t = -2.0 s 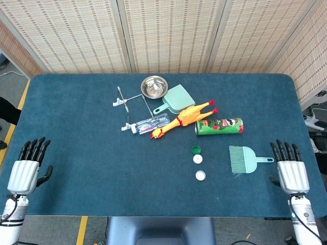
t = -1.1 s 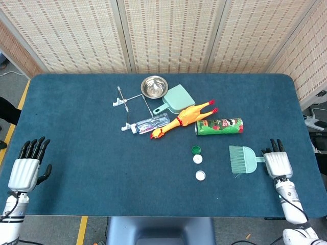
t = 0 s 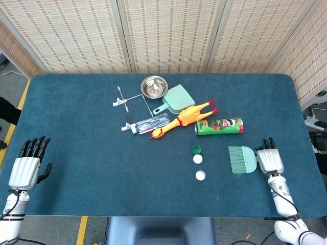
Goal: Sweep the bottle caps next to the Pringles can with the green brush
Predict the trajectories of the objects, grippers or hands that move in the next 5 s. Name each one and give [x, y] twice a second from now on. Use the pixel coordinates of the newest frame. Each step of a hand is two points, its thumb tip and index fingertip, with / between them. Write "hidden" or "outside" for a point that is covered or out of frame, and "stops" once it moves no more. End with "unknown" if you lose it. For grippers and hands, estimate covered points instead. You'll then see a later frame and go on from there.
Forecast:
green hand brush: [245, 160] [245, 159] [242, 157] [227, 157] [198, 163] [185, 163] [195, 156] [209, 152] [236, 150] [231, 150] [205, 166]
green bottle cap: [196, 150] [196, 150] [196, 150] [196, 150] [196, 150] [196, 150] hidden hidden [221, 142] stops
right robot hand: [259, 162]/[256, 150] [259, 162]/[256, 150] [257, 160]/[253, 150] [243, 157]/[237, 147] [210, 154]/[204, 150] [199, 155]/[196, 147] [212, 152]/[206, 141] [224, 149]/[221, 138] [251, 147]/[249, 135] [248, 145]/[249, 135] [219, 158]/[217, 149]

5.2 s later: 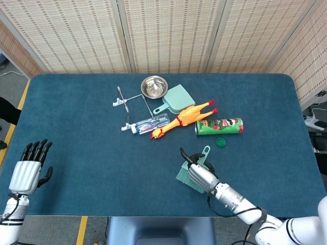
green hand brush: [194, 173] [200, 166] [211, 156] [227, 147] [232, 143] [213, 146] [194, 150] [196, 150] [205, 149] [218, 146] [229, 141]
left robot hand: [51, 167]/[52, 143] [51, 167]/[52, 142] [52, 167]/[53, 143] [53, 168]/[54, 143] [55, 168]/[56, 144] [55, 169]/[57, 144] [55, 169]/[57, 145] [56, 169]/[58, 145] [57, 170]/[59, 145] stops
right robot hand: [207, 163]/[204, 155] [211, 158]/[207, 152] [221, 150]/[217, 144] [238, 142]/[234, 136] [245, 138]/[243, 131] [228, 140]/[227, 134] [204, 145]/[201, 141] [205, 145]/[201, 142] [216, 144]/[212, 141] [228, 141]/[224, 138] [239, 137]/[235, 134]

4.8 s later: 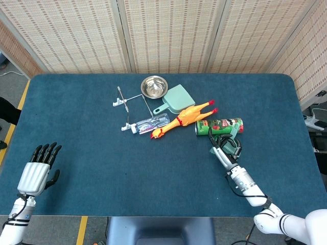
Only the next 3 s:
green hand brush: [226, 143] [234, 138] [233, 146] [232, 165] [239, 174] stops
left robot hand: [58, 170]/[61, 146] [58, 171]/[61, 146] [61, 172]/[63, 147] [63, 173]/[66, 149] [63, 173]/[67, 149] [62, 172]/[66, 148] [62, 169]/[63, 145]
right robot hand: [236, 139]/[231, 136] [243, 135]/[239, 131] [246, 142]/[248, 138] [248, 162]/[252, 157] [254, 173]/[258, 166] [248, 176]/[247, 156] [256, 176]/[254, 146]

